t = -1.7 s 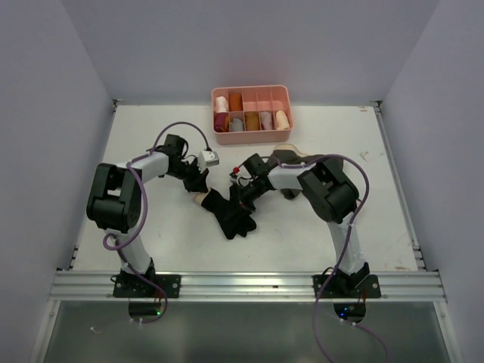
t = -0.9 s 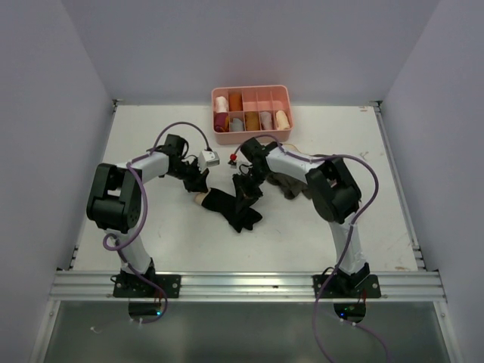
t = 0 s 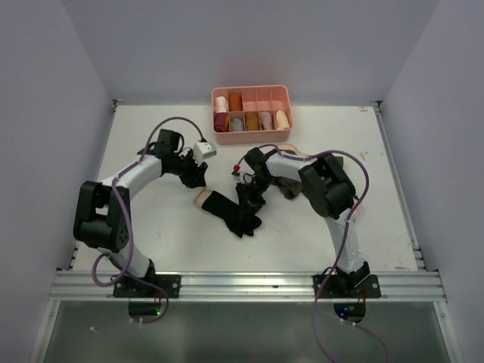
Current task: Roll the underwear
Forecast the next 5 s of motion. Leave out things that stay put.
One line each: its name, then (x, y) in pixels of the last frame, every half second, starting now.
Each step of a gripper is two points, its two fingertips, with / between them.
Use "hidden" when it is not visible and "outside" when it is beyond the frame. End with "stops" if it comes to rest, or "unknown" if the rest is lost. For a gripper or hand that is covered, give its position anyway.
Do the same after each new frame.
black underwear with beige waistband: (229, 211) (217, 210) (212, 204) (210, 202) (209, 200) (209, 200) (209, 199) (208, 197) stops
robot's left gripper: (202, 178)/(206, 184) (185, 186)/(194, 188) (185, 189)/(194, 187) (174, 188)/(184, 183) (187, 186)/(194, 180) (192, 183)/(193, 182) (193, 179)/(193, 178) (193, 177)/(193, 177) (192, 175)/(192, 175) (192, 175)/(193, 175) (184, 160)/(188, 159)
robot's right gripper: (240, 222)/(242, 222) (224, 223)/(226, 224) (216, 214)/(217, 215) (214, 213)/(216, 215) (213, 213)/(214, 214) (212, 214)/(213, 215) (212, 216)/(217, 219) (215, 216)/(229, 222) (211, 196)/(214, 197) (197, 214)/(199, 216) (200, 217)/(202, 218)

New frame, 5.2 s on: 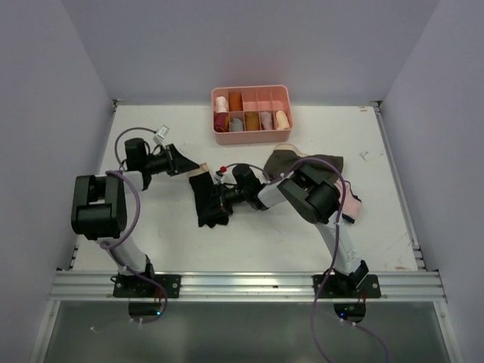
black underwear with beige waistband: (206, 195) (208, 197) (208, 197) (212, 196) (217, 195) (218, 195) (215, 194) (211, 194) (211, 194) (213, 193) (217, 191)
robot's left gripper: (197, 166)/(198, 165) (208, 169)/(209, 168) (210, 170)/(211, 169) (209, 167)/(211, 165) (202, 133)/(207, 136) (219, 158)/(224, 162) (208, 170)/(212, 174) (188, 179)/(194, 184) (181, 182)/(186, 186) (188, 202)/(190, 205) (200, 200)/(202, 203)
robot's right gripper: (200, 217)/(202, 219) (202, 219)/(204, 221) (203, 220)/(205, 222) (211, 223)/(213, 224) (231, 217)/(238, 213) (229, 224)/(232, 222) (235, 212)/(239, 211) (246, 183)/(251, 180) (239, 205)/(244, 203) (230, 191)/(234, 189) (237, 173)/(242, 172)

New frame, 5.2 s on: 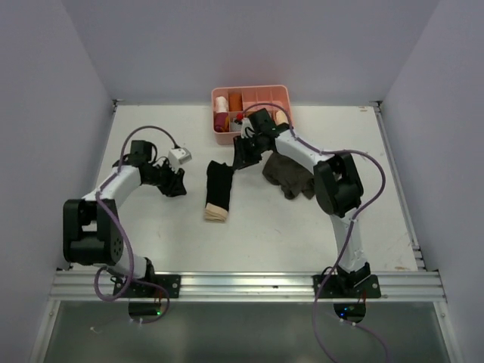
black underwear with beige waistband: (219, 191) (219, 191) (218, 192) (219, 191) (219, 191) (221, 191) (228, 189) (233, 188) stops
robot's left gripper: (184, 188)/(187, 192) (209, 196)/(210, 202) (209, 209)/(210, 213) (189, 165)/(201, 187) (182, 174)/(191, 193) (202, 176)/(199, 194) (218, 179)/(219, 197) (192, 149)/(201, 174) (200, 149)/(208, 173) (215, 204)/(212, 221) (225, 206)/(219, 219)
robot's right gripper: (233, 169)/(237, 169) (209, 187)/(215, 187) (212, 192)/(218, 192) (210, 172)/(225, 164) (233, 199)/(247, 190) (254, 189)/(269, 181) (262, 194)/(276, 186) (257, 180)/(272, 170) (255, 171)/(264, 152) (235, 199)/(241, 191) (231, 204)/(237, 199)

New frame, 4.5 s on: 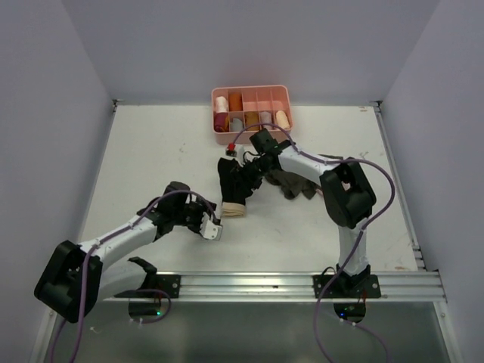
black underwear with beige waistband: (233, 188) (233, 188) (233, 188) (233, 188) (231, 188) (229, 181) (227, 178) (226, 178) (225, 179) (219, 182) (214, 187)
robot's left gripper: (216, 205)/(213, 221) (225, 206)/(220, 219) (227, 207)/(223, 216) (226, 211)/(225, 212) (228, 209)/(227, 211) (226, 198)/(225, 200) (225, 196)/(225, 197) (225, 197)/(225, 197) (225, 197)/(225, 198) (208, 178)/(208, 186) (191, 201)/(192, 214)
robot's right gripper: (235, 200)/(240, 193) (231, 204)/(236, 199) (230, 203)/(235, 200) (230, 203)/(235, 200) (240, 195)/(250, 190) (251, 200)/(259, 185) (233, 213)/(233, 189) (231, 211)/(231, 189) (229, 202)/(229, 199) (220, 207)/(220, 205) (215, 207)/(215, 207)

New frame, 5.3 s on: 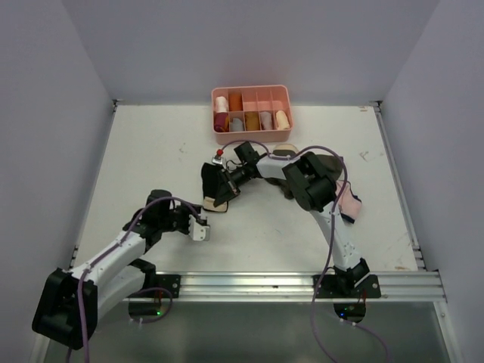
black underwear with beige waistband: (215, 187) (215, 186) (216, 185) (218, 184) (223, 183) (226, 183) (223, 189) (222, 189) (219, 188) stops
robot's left gripper: (202, 206)/(201, 220) (208, 201)/(206, 214) (209, 200)/(208, 205) (211, 202)/(211, 202) (220, 195)/(220, 195) (222, 199)/(221, 199) (221, 204)/(221, 204) (221, 205)/(221, 205) (204, 175)/(206, 182) (191, 188)/(194, 205) (209, 194)/(208, 211)
robot's right gripper: (215, 207)/(215, 207) (213, 203)/(213, 204) (212, 203)/(213, 204) (212, 192)/(218, 196) (240, 179)/(251, 174) (235, 203)/(239, 183) (227, 213)/(226, 192) (226, 206)/(226, 202) (221, 201)/(220, 198) (219, 201)/(219, 200) (217, 202)/(218, 202)

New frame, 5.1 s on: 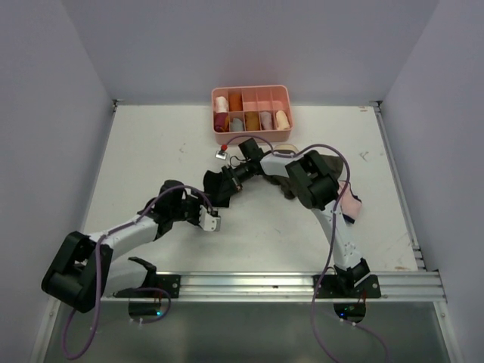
black underwear with beige waistband: (218, 188) (218, 187) (219, 186) (225, 188) (229, 201) (228, 212) (226, 217) (222, 215) (216, 212) stops
robot's left gripper: (211, 194)/(209, 211) (212, 192)/(210, 207) (214, 197)/(214, 198) (217, 201)/(217, 202) (226, 202)/(226, 203) (225, 223)/(225, 223) (225, 223)/(225, 223) (221, 221)/(221, 222) (183, 167)/(188, 178) (195, 202)/(196, 223) (213, 209)/(210, 227)
robot's right gripper: (217, 202)/(217, 202) (217, 201)/(217, 201) (218, 198)/(220, 199) (233, 171)/(240, 172) (257, 182)/(263, 167) (241, 214)/(239, 194) (234, 232)/(229, 214) (227, 224)/(226, 222) (219, 220)/(218, 217) (218, 220)/(218, 220) (219, 221)/(220, 221)

